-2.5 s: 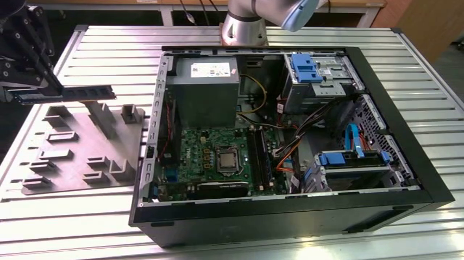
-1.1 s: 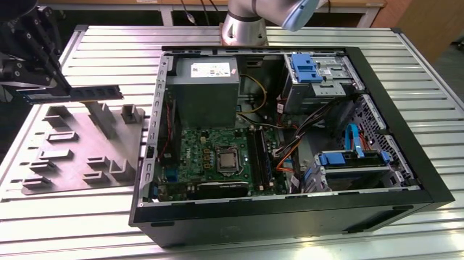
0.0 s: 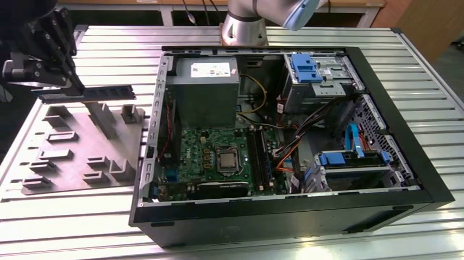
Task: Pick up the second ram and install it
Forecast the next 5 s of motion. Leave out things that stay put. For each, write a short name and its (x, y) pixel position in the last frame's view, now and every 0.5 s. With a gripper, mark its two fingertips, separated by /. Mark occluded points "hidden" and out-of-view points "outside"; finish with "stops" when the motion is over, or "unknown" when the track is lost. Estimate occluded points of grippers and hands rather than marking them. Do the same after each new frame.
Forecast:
blue RAM stick: (84, 94) (93, 94) (101, 94) (110, 94) (119, 94) (129, 94) (138, 94) (147, 94) (157, 94) (166, 94) (176, 94)
gripper: (80, 97)/(79, 98) (88, 97)/(88, 98) (96, 96)/(96, 98) (105, 96)/(104, 98) (114, 96)/(114, 98) (123, 96)/(123, 97) (133, 96)/(132, 97) (142, 96)/(142, 97) (151, 96)/(151, 97) (161, 95)/(161, 97) (170, 95)/(170, 97)

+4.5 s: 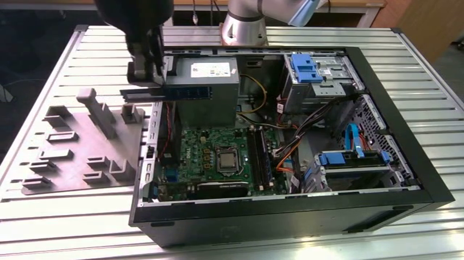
blue RAM stick: (166, 94) (176, 94) (185, 94) (194, 94) (203, 94) (213, 94) (222, 94) (228, 96) (231, 99) (234, 101) (236, 104)
gripper: (161, 95)/(161, 97) (170, 95)/(170, 97) (179, 95)/(179, 97) (188, 95)/(188, 97) (198, 95)/(198, 96) (208, 95)/(208, 96) (217, 95)/(217, 96) (223, 96)/(223, 97) (225, 99)/(225, 101) (229, 102)/(229, 104) (232, 105)/(233, 106)

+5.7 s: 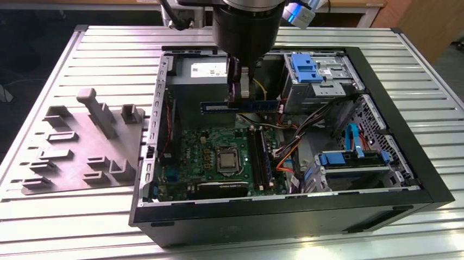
blue RAM stick: (240, 107) (240, 109) (240, 110) (239, 114) (239, 117) (239, 120) stops
gripper: (235, 107)/(235, 108) (235, 107)/(235, 109) (234, 110)/(235, 112) (234, 114)/(234, 115) (234, 117)/(234, 119) (234, 120)/(234, 122) stops

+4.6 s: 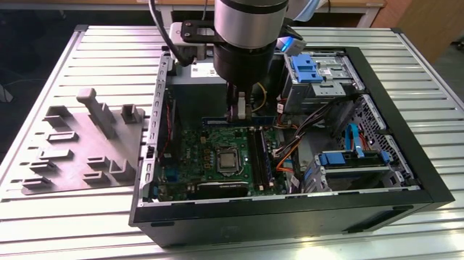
blue RAM stick: (239, 121) (239, 122) (239, 122) (240, 123) (241, 124) (241, 125) (242, 126) (243, 126) (244, 127) stops

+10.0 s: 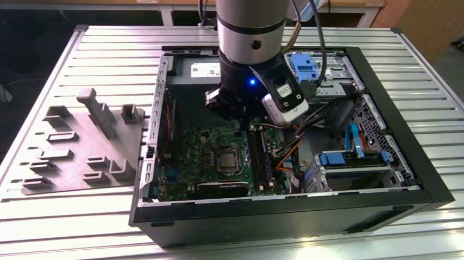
blue RAM stick: (246, 136) (252, 138) (257, 140) (258, 141) (258, 143) (259, 145) (258, 148) (259, 149) (260, 151) stops
gripper: (247, 129)/(245, 129) (251, 130)/(250, 130) (257, 130)/(255, 130) (259, 131)/(257, 131) (259, 134)/(257, 134) (258, 136)/(257, 136) (258, 139)/(256, 139) (259, 140)/(257, 140) (259, 142)/(257, 142) stops

